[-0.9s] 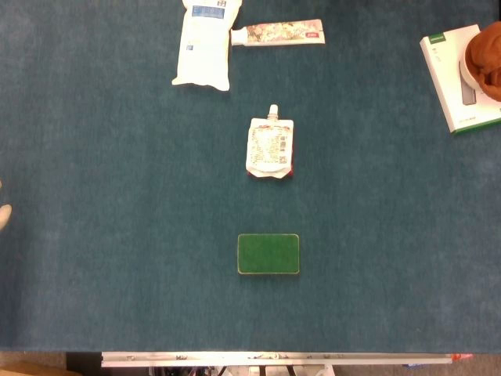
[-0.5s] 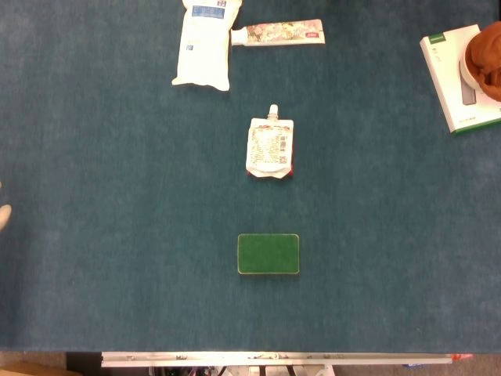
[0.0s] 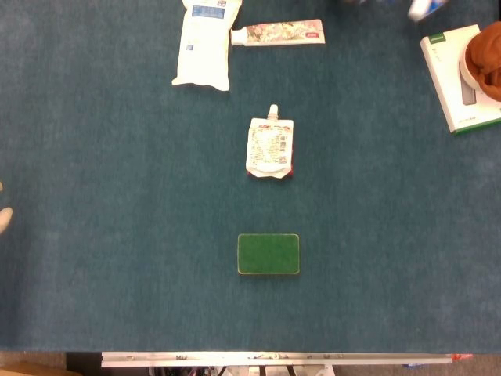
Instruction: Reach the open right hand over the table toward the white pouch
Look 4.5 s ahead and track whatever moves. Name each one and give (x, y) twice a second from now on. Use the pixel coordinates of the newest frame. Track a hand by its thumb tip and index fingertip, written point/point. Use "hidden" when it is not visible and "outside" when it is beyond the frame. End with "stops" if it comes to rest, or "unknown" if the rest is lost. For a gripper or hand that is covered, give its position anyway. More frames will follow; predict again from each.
blue and white snake puzzle: (409, 2) (348, 30) stops
right robot hand: outside outside outside outside outside outside (487, 163)/(456, 125) (441, 168)/(366, 168) (432, 188)/(352, 204) (430, 189)/(349, 206)

